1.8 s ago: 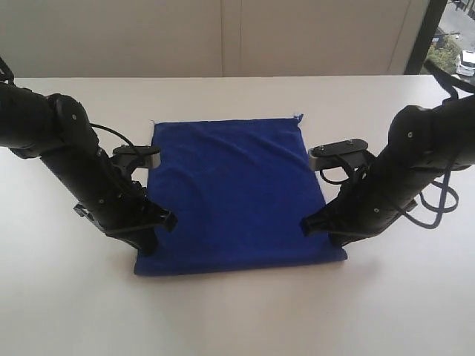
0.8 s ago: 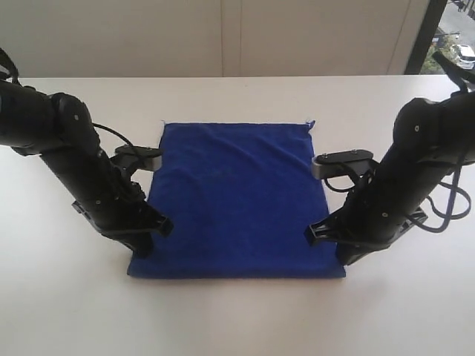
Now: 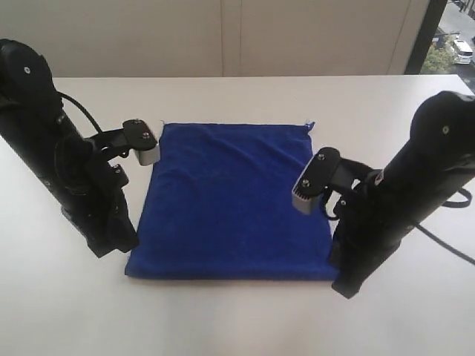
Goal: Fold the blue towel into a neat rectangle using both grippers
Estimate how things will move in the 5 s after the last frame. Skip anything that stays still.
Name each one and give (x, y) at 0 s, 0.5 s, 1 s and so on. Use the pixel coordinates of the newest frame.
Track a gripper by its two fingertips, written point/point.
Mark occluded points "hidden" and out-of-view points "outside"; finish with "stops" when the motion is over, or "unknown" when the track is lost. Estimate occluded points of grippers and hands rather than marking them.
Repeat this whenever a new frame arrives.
blue towel: (235, 205) (235, 205) (235, 205) (235, 205) (235, 206) (234, 214) (232, 244) (230, 229) (229, 214) (227, 198) (225, 186)
robot's left gripper: (132, 244)/(133, 246) (136, 248)/(134, 272) (143, 261)/(136, 287) (143, 262)/(138, 287) (142, 268)/(141, 272) (137, 276)/(136, 280) (123, 312)/(121, 317) (135, 267)/(134, 271) (139, 206)/(140, 210) (146, 144)/(148, 147) (138, 140)/(141, 142)
robot's right gripper: (333, 264)/(333, 264) (332, 282)/(334, 259) (329, 282)/(331, 254) (329, 288)/(331, 260) (328, 273)/(329, 270) (335, 277)/(335, 275) (348, 315)/(348, 313) (338, 271)/(338, 269) (324, 200)/(325, 198) (310, 147)/(310, 146) (301, 143)/(302, 142)

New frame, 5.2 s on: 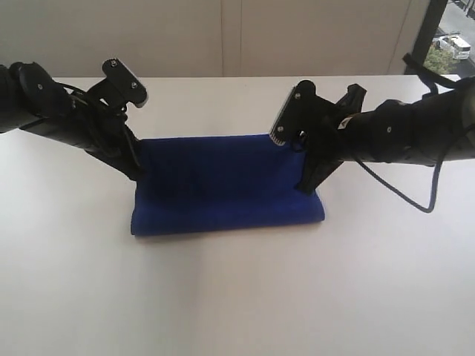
robot's left gripper: (139, 143)/(141, 146) (139, 133)/(142, 135) (139, 132)/(142, 134) (148, 136)/(151, 138) (143, 130)/(155, 141) (146, 126)/(151, 130) (150, 183)/(152, 183) (158, 204)/(160, 204) (156, 212)/(158, 212) stops
robot's right gripper: (302, 143)/(303, 142) (309, 134)/(309, 133) (308, 140)/(309, 138) (309, 138)/(309, 136) (306, 146)/(313, 136) (317, 116)/(320, 114) (296, 191)/(296, 190) (296, 192)/(296, 192) (301, 209)/(302, 209) (302, 214)/(302, 214) (302, 217)/(302, 217)

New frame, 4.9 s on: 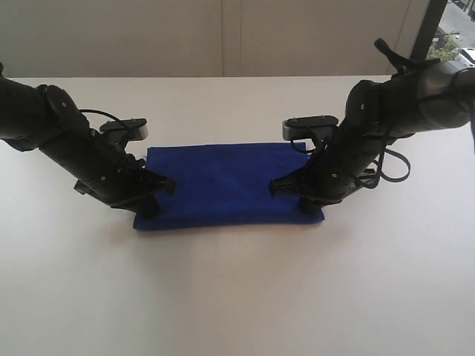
robot's left gripper: (155, 213)/(157, 213) (154, 210)/(156, 210) (124, 197)/(127, 197) (108, 211)/(110, 212) (104, 215)/(106, 215) (104, 215)/(106, 216) (81, 196)/(83, 196) (46, 151)/(49, 151) outside outside outside
robot's right gripper: (302, 217)/(302, 217) (302, 214)/(302, 214) (310, 199)/(311, 199) (311, 197)/(312, 197) (313, 215)/(313, 215) (314, 218)/(314, 218) (348, 172)/(348, 172) (397, 148)/(397, 148) outside outside outside

